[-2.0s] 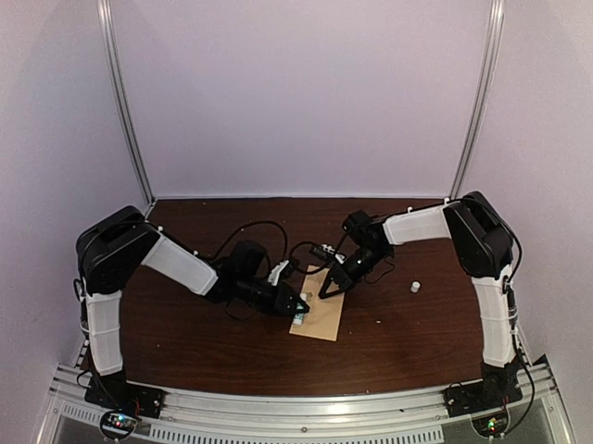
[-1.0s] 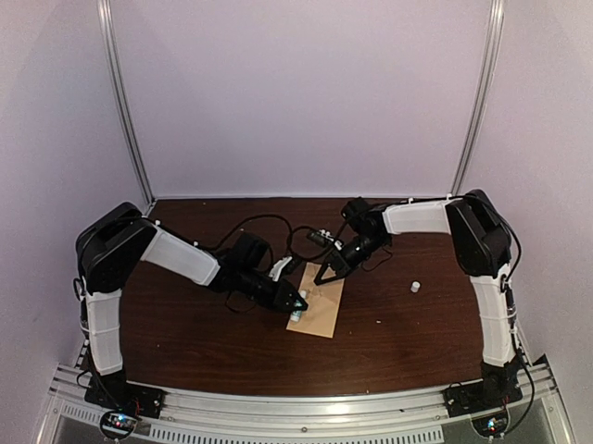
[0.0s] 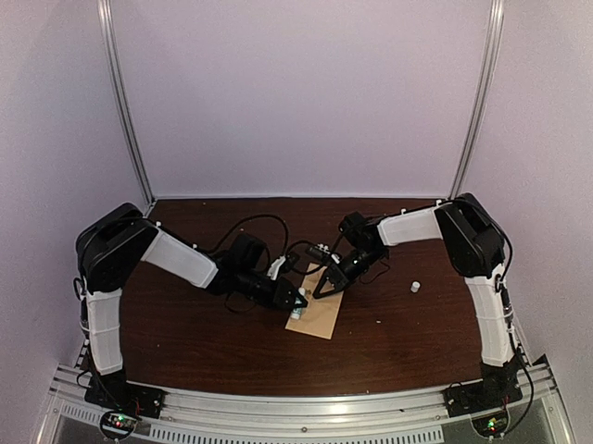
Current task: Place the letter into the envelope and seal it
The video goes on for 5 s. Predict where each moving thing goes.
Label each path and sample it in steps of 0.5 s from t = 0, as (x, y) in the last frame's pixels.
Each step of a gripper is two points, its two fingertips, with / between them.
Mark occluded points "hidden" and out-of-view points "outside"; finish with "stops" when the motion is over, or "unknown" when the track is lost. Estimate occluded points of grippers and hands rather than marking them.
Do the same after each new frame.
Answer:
white and green glue stick: (298, 303) (300, 301) (302, 300) (304, 299) (304, 299) (303, 298) (300, 284) (308, 264) (321, 266) (321, 251) (324, 209)
robot's left gripper: (302, 305)/(306, 305) (306, 301)/(310, 300) (306, 300)/(310, 299) (306, 300)/(310, 299) (306, 300)/(310, 299) (306, 299)/(309, 298) (303, 288)/(306, 288) (320, 261)/(322, 263) (326, 267)/(328, 270) (326, 256)/(329, 259) (333, 205)/(335, 208)
robot's right gripper: (316, 298)/(317, 298) (317, 297)/(318, 297) (320, 287)/(321, 287) (319, 292)/(321, 292) (320, 297)/(321, 297) (320, 297)/(321, 297) (323, 285)/(325, 285) (347, 237)/(347, 229) (334, 253)/(332, 244) (340, 253)/(338, 246) (342, 239)/(337, 231)

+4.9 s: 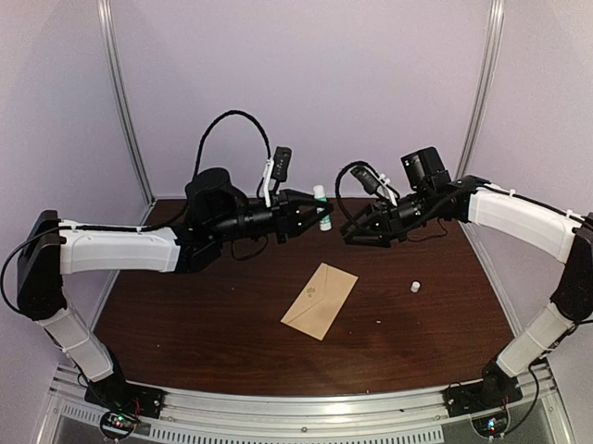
white and green glue stick: (322, 208) (328, 213) (327, 213) (330, 202) (326, 208) (333, 217) (334, 218) (336, 210) (337, 207) (327, 211) (331, 213)
robot's left gripper: (329, 205)/(331, 208) (334, 208)/(336, 210) (335, 208)/(336, 210) (333, 197)/(338, 196) (329, 203)/(334, 205) (340, 213)/(341, 216) (341, 214)/(342, 218) (341, 213)/(342, 216) (339, 198)/(345, 198) (331, 205)/(334, 208) (339, 207)/(339, 211)
robot's right gripper: (345, 240)/(341, 232) (337, 237)/(332, 231) (333, 234)/(331, 231) (336, 215)/(339, 213) (363, 207)/(368, 195) (347, 241)/(343, 231) (342, 243)/(338, 235) (339, 237)/(338, 234) (343, 217)/(349, 211) (358, 222)/(356, 213) (341, 242)/(336, 233)

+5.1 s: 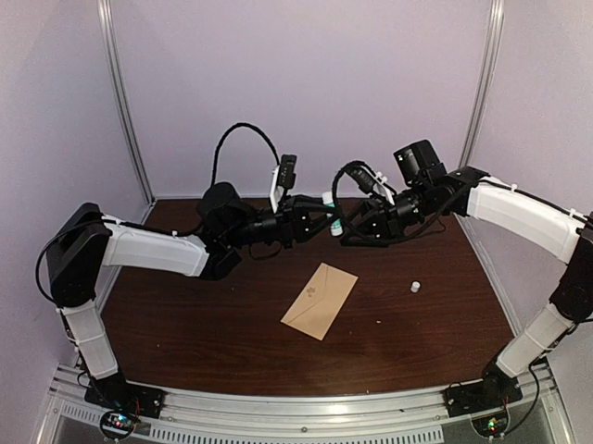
white and green glue stick: (332, 214) (333, 213) (333, 207) (331, 215) (331, 224) (331, 227) (331, 222) (332, 217) (334, 219) stops
robot's left gripper: (340, 208)/(340, 212) (341, 208)/(341, 212) (340, 203)/(345, 204) (334, 211)/(337, 213) (338, 218)/(339, 222) (339, 221)/(339, 224) (338, 217)/(341, 219) (330, 216)/(336, 217) (338, 210)/(340, 213) (344, 217)/(345, 219) (343, 216)/(345, 218)
robot's right gripper: (341, 242)/(336, 234) (338, 239)/(335, 236) (339, 227)/(341, 224) (344, 222)/(349, 214) (340, 247)/(337, 239) (337, 248)/(335, 244) (335, 240)/(335, 237) (338, 229)/(345, 221) (342, 245)/(341, 236) stops

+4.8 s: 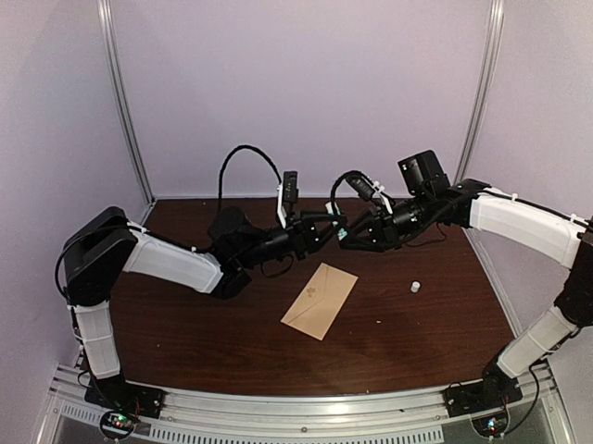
white and green glue stick: (336, 222) (339, 217) (333, 229) (338, 246) (340, 251) (340, 249) (341, 247) (343, 245) (341, 248) (331, 255) (313, 265)
robot's left gripper: (344, 216)/(345, 219) (343, 216)/(347, 216) (337, 230)/(341, 233) (347, 249)/(349, 253) (349, 247)/(350, 250) (348, 247)/(351, 252) (346, 248)/(350, 254) (346, 247)/(349, 253) (346, 249)/(348, 252) (331, 270)/(334, 274) (312, 271)/(316, 275)
robot's right gripper: (341, 244)/(340, 240) (340, 240)/(343, 236) (355, 225)/(359, 215) (348, 232)/(347, 225) (340, 239)/(339, 235) (339, 238)/(339, 235) (341, 234)/(341, 232) (342, 232)/(342, 230) (343, 231)/(343, 229) (390, 213)/(394, 207) (416, 243)/(425, 233)

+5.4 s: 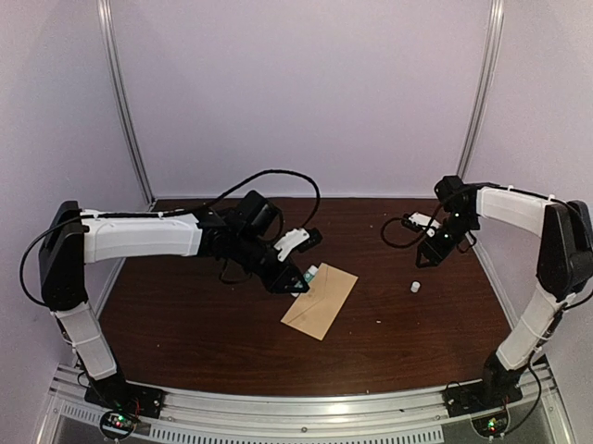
white glue cap: (415, 287) (415, 287) (414, 286) (411, 280) (400, 271) (356, 251) (334, 258) (329, 265) (328, 268) stops
robot's left gripper: (303, 285)/(307, 290) (300, 280)/(303, 284) (300, 280)/(303, 284) (301, 281)/(304, 284) (304, 285)/(306, 289) (314, 291)/(316, 294) (316, 291)/(317, 294) (316, 291)/(317, 294) (316, 292)/(317, 295) (315, 294)/(315, 297) (312, 298)/(313, 300)
robot's right gripper: (418, 265)/(427, 257) (417, 289)/(424, 280) (414, 291)/(418, 285) (414, 290)/(417, 286) (406, 268)/(408, 265) (360, 238)/(361, 236) (338, 262)/(337, 260) (332, 268)/(331, 267) (333, 270)/(333, 268) (328, 273)/(327, 271) (324, 278)/(324, 276)

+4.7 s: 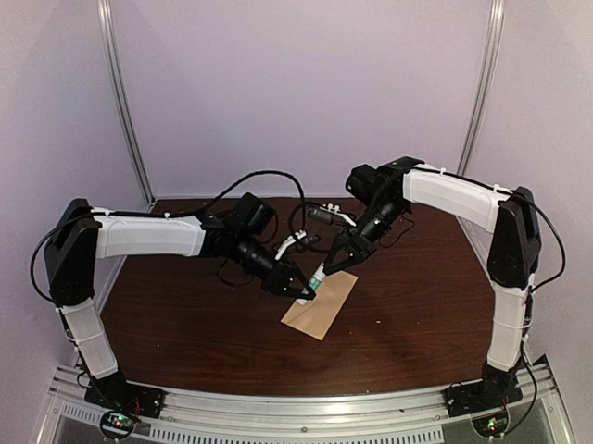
white and green glue stick: (311, 286) (315, 283) (316, 280) (316, 277) (316, 274) (315, 266) (313, 253) (306, 249) (287, 269) (268, 301) (267, 313)
white glue cap: (322, 269) (324, 267) (324, 264) (323, 261) (321, 257) (319, 249) (316, 237) (309, 234) (292, 255) (278, 291) (277, 303)
robot's left gripper: (313, 295)/(314, 297) (314, 293)/(315, 296) (317, 290)/(318, 292) (322, 280)/(321, 283) (322, 278)/(321, 281) (314, 273)/(316, 275) (307, 253)/(312, 255) (309, 245)/(314, 247) (284, 275)/(289, 278) (263, 309)/(268, 312) (263, 319)/(268, 322)
robot's right gripper: (326, 274)/(325, 273) (345, 252)/(345, 249) (346, 242)/(342, 237) (325, 251)/(319, 245) (321, 250)/(318, 247) (314, 251)/(313, 248) (307, 230)/(309, 229) (310, 221)/(316, 220) (393, 189)/(403, 181) (412, 230)/(425, 218) (412, 228)/(425, 216)

